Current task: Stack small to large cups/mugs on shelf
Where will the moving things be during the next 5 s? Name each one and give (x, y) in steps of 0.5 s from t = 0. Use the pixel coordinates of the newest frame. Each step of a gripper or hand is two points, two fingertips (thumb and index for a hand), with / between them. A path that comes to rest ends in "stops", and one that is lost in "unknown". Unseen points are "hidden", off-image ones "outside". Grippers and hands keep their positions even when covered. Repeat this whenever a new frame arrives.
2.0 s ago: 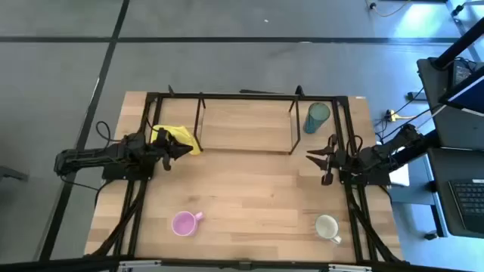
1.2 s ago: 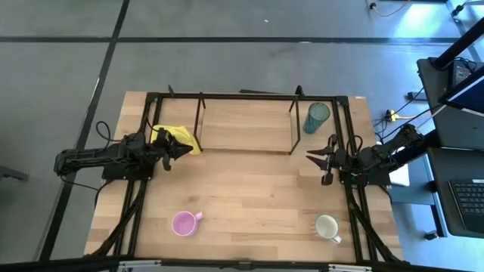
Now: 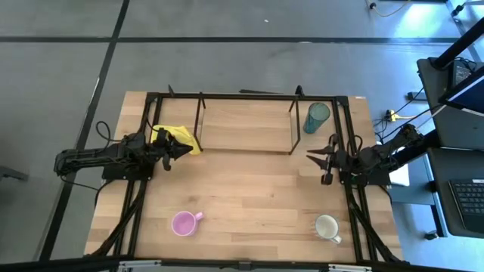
robot's right gripper: (306, 155)/(307, 151) (321, 149)/(321, 144) (343, 122)/(344, 117) (365, 74)/(368, 72) (360, 79)/(362, 77) (349, 92)/(351, 88) (352, 104)/(353, 101) (334, 150)/(336, 146) (332, 171)/(333, 167) (338, 194)/(337, 190) (333, 218)/(333, 214)

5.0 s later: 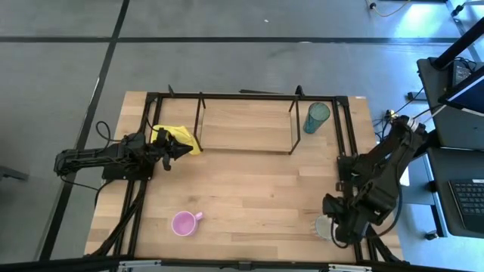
white patterned mug: (327, 228) (327, 228) (327, 228) (327, 228) (327, 228) (326, 228) (321, 234) (321, 234) (321, 234) (320, 234) (312, 228)
robot's right gripper: (333, 219)/(333, 215) (324, 218)/(324, 211) (325, 220)/(327, 208) (327, 221)/(329, 210) (325, 224)/(326, 213) (331, 211)/(333, 201) (332, 218)/(333, 208) (328, 228)/(329, 219) (322, 228)/(324, 218) (318, 223)/(319, 216) (315, 217)/(315, 216)

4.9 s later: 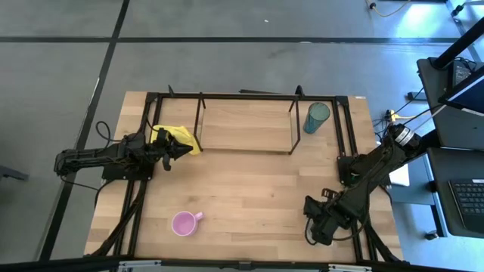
white patterned mug: (319, 233) (292, 212) (260, 166) (251, 131) (249, 123) stops
robot's right gripper: (317, 219)/(318, 217) (294, 200)/(295, 199) (261, 151)/(262, 150) (253, 121)/(254, 120) (254, 116)/(255, 116) (256, 114)/(257, 113) (257, 117)/(261, 114) (263, 108)/(267, 104) (288, 76)/(294, 74) (310, 96)/(316, 94) (319, 104)/(326, 104)

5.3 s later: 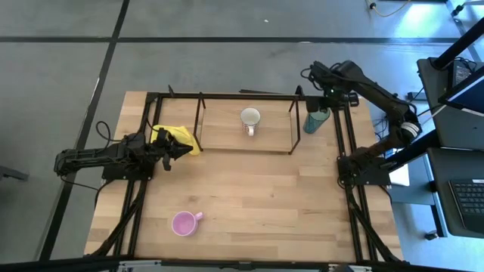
tall teal cup: (316, 118) (316, 118) (317, 121) (317, 124) (319, 126) (322, 126) (325, 127) stops
robot's right gripper: (325, 113)/(332, 112) (323, 120)/(329, 121) (324, 116)/(330, 116) (323, 115)/(329, 115) (323, 133)/(328, 129) (326, 127)/(330, 131) (318, 136)/(321, 141) (335, 116)/(339, 120) (329, 106)/(330, 106) (338, 105)/(338, 106) (327, 112)/(328, 112)

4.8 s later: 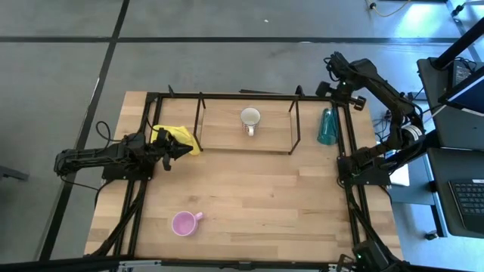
hand on the left: outside outside outside outside (261, 270)/(264, 264) (274, 258)/(280, 258) (290, 243)/(301, 250) (302, 230)/(317, 244) outside (316, 258)/(330, 264) outside
hand on the right: outside (309, 264)/(316, 247) (314, 253)/(327, 239) (313, 249)/(330, 236) outside outside outside (323, 261)/(333, 258) outside outside outside
robot's right gripper: (332, 106)/(333, 106) (303, 91)/(303, 92) (317, 74)/(318, 74) (328, 78)/(329, 80) (308, 74)/(308, 77) (308, 74)/(308, 76) (291, 62)/(291, 64) (285, 65)/(285, 67) (282, 65)/(282, 66) (296, 32)/(295, 30) (287, 46)/(286, 45)

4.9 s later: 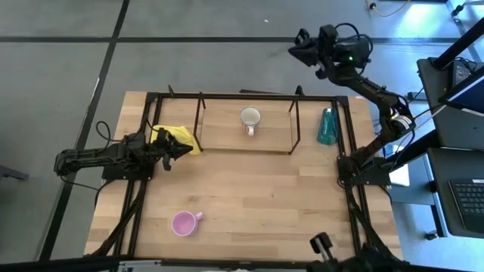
tall teal cup: (327, 127) (327, 127) (327, 127) (327, 127) (327, 127) (327, 127) (327, 127) (327, 127) (328, 128) (328, 134) (328, 142)
hand on the left: outside outside (325, 233)/(330, 212) (331, 231)/(338, 211) (345, 221)/(353, 204) (344, 206)/(351, 189) (339, 212)/(346, 195) (334, 227)/(340, 212) (334, 245)/(339, 229) (333, 259)/(338, 242) (332, 268)/(336, 253)
robot's right gripper: (289, 51)/(288, 50) (291, 36)/(292, 38) (319, 30)/(318, 33) (324, 31)/(324, 33) (332, 40)/(331, 42) (333, 49)/(333, 50) (331, 71)/(331, 71) (326, 94)/(326, 94) (333, 100)/(333, 100) (327, 112)/(327, 112) (334, 120)/(334, 120)

